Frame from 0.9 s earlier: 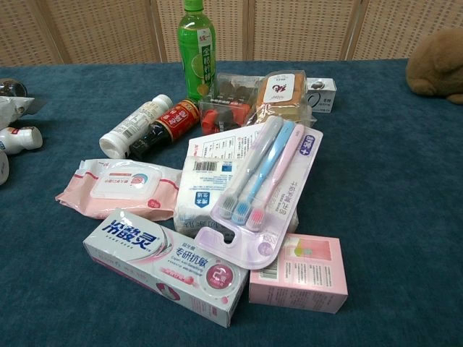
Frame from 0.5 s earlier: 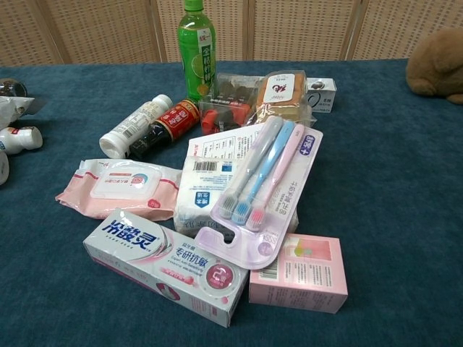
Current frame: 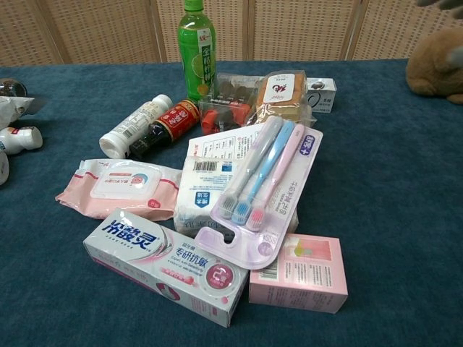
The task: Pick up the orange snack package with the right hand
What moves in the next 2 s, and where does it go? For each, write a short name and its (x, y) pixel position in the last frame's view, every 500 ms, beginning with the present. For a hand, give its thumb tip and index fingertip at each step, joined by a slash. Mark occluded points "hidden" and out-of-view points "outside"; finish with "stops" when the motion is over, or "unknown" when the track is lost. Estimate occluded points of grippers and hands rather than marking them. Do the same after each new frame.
orange snack package with white label: (282, 99) (282, 99) (282, 99) (299, 89) hidden
five-fingered robot hand: (451, 57)/(418, 3) (347, 73)/(329, 28) (282, 97)/(273, 58) (298, 95)/(292, 54) outside

